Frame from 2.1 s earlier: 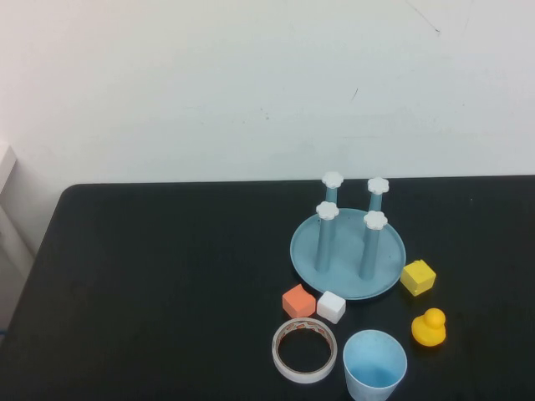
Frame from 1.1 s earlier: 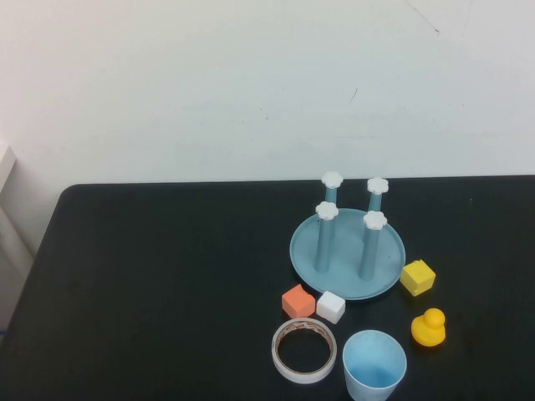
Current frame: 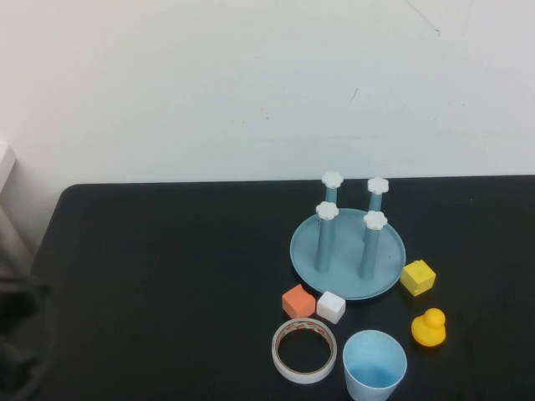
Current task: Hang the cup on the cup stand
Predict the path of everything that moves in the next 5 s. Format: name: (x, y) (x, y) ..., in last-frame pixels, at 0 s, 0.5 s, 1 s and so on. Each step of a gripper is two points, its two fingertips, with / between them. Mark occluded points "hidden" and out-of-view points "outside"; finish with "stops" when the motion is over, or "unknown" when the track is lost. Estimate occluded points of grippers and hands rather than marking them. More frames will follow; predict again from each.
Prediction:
light blue plastic cup: (374, 366) (374, 366) (374, 366) (373, 366) (371, 365) (360, 300) (340, 241) (321, 195) (325, 191) (330, 197) (338, 207)
robot's left gripper: (35, 286)/(35, 286) (158, 338)/(158, 338) (301, 298)/(301, 298) (352, 323)/(388, 349) (353, 363)/(358, 367) (356, 282)/(357, 283) (317, 203)/(317, 204) (299, 148)/(299, 149) (309, 154)/(310, 155) (315, 158)/(315, 159) (333, 171)/(333, 172)
robot's right gripper: outside outside outside outside outside outside outside (527, 343)/(527, 342) (416, 210)/(416, 256) (369, 185)/(376, 241) (373, 167)/(384, 221)

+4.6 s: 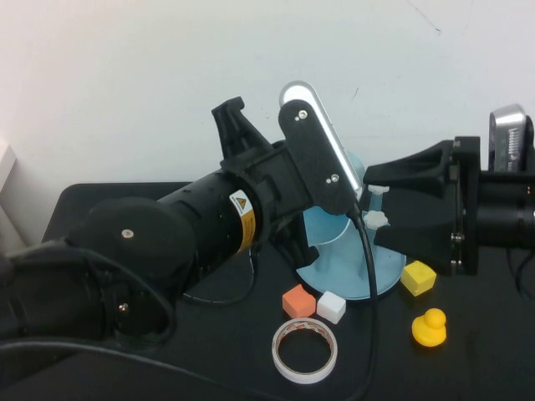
light blue plastic cup: (331, 198) (340, 209) (344, 213) (344, 213) (346, 216) (349, 218) (345, 218) (342, 219) (343, 221) (347, 230) (330, 255)
robot's left gripper: (317, 160)/(318, 161) (333, 171)/(333, 172) (334, 174)/(335, 175) (333, 173)/(334, 174) (338, 177)/(338, 178) (340, 179)/(340, 179) (342, 181)/(342, 182) (337, 174)/(346, 202) (338, 182)/(341, 190) (345, 190)/(346, 193) (346, 190)/(354, 223)
robot's right gripper: (370, 178)/(379, 234) (372, 168)/(383, 224) (339, 167)/(348, 229) (329, 168)/(342, 228) (330, 170)/(345, 227) (334, 170)/(351, 225) (336, 174)/(349, 217) (339, 194)/(344, 207) (349, 190)/(351, 196) (350, 186)/(352, 192) (335, 200)/(338, 206)

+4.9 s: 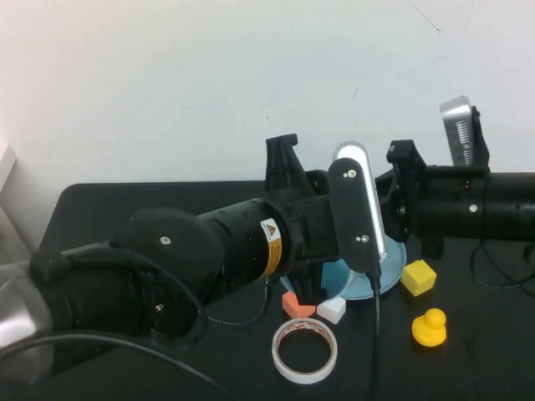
light blue plastic cup: (330, 255) (330, 255) (311, 165) (281, 154) (276, 151) (287, 153) (298, 155) (318, 119) (323, 122) (324, 134) (328, 164)
robot's left gripper: (347, 192)/(353, 221) (346, 195)/(351, 218) (292, 117)/(301, 139) (256, 105)/(265, 125) (272, 114)/(280, 134) (283, 115)/(290, 135) (278, 109)/(287, 133) (240, 79)/(273, 114) (98, 200)/(99, 200) (23, 246)/(24, 246) (10, 259)/(10, 259)
robot's right gripper: (337, 199)/(340, 204) (336, 198)/(338, 203) (337, 200)/(340, 205) (305, 184)/(320, 213) (301, 108)/(314, 152) (278, 121)/(295, 163) (278, 115)/(296, 151) (312, 85)/(335, 110) (324, 105)/(357, 85) (307, 137)/(333, 110) (307, 163)/(334, 143)

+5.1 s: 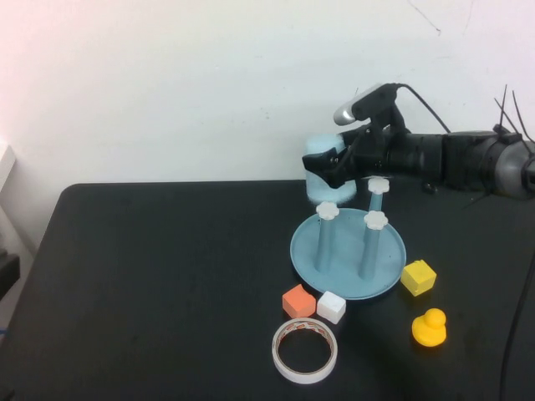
light blue plastic cup: (329, 170) (335, 201) stops
robot's left gripper: (9, 260)/(9, 260) (12, 272)/(13, 272) outside outside stops
robot's right gripper: (308, 162)/(339, 143) (338, 110)/(346, 106) (484, 68)/(485, 67) outside outside outside outside outside outside outside outside

